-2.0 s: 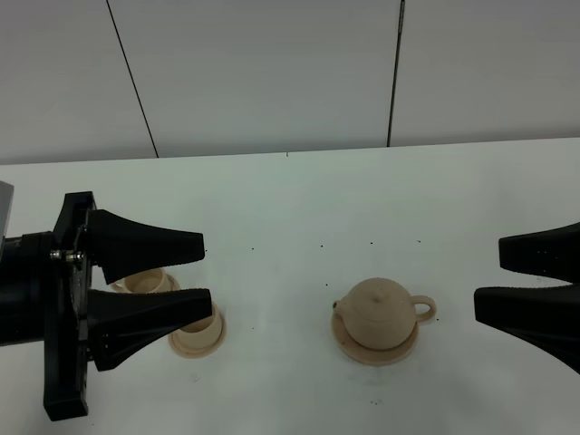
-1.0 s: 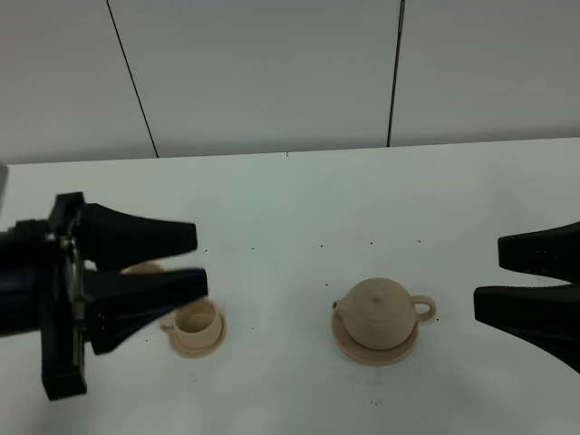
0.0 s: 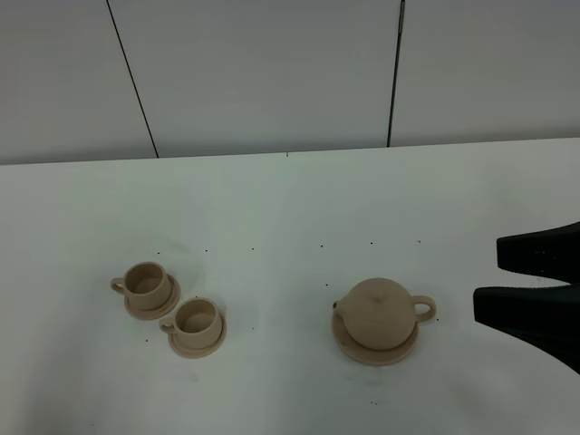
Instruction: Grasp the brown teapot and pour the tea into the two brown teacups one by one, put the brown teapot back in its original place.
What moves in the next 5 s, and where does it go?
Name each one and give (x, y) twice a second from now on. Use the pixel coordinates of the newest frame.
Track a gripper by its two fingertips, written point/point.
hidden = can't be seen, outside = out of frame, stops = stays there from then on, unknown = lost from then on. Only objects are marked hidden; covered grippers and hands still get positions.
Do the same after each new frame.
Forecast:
right gripper: (474, 304)/(498, 253) (474, 304)/(498, 253) (474, 305)/(497, 253) (474, 307)/(496, 256) (473, 311)/(495, 259) (473, 312)/(494, 261) (473, 312)/(494, 261) (473, 311)/(494, 261) (475, 305)/(496, 258) (468, 295)/(493, 256) (422, 295)/(455, 262)

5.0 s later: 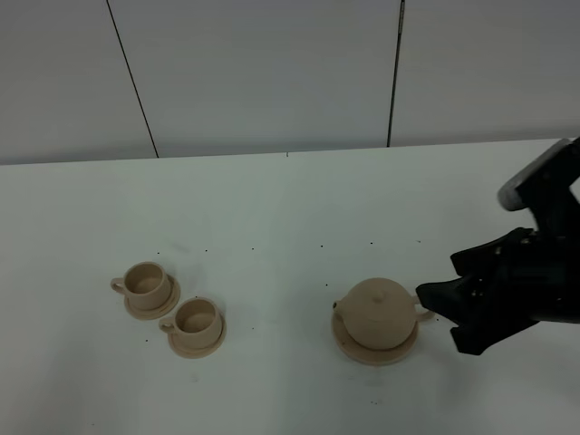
right gripper: (418, 295)/(452, 263) (401, 275)/(431, 237) (406, 282)/(425, 240) (414, 302)/(423, 257) (408, 306)/(412, 263) (412, 310)/(414, 270) (415, 314)/(415, 277) (412, 314)/(411, 277) (407, 312)/(406, 277) (405, 315)/(404, 280) (405, 315)/(404, 282)

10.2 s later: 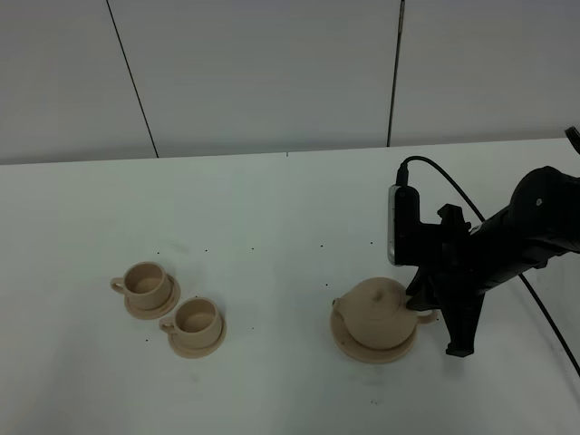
right gripper: (406, 305)/(406, 292) (402, 305)/(402, 291) (400, 304)/(400, 291) (399, 303)/(400, 290) (398, 301)/(399, 288) (394, 299)/(396, 286) (394, 300)/(395, 287) (397, 304)/(398, 289) (398, 309)/(399, 289) (400, 314)/(401, 290) (405, 317)/(406, 293)

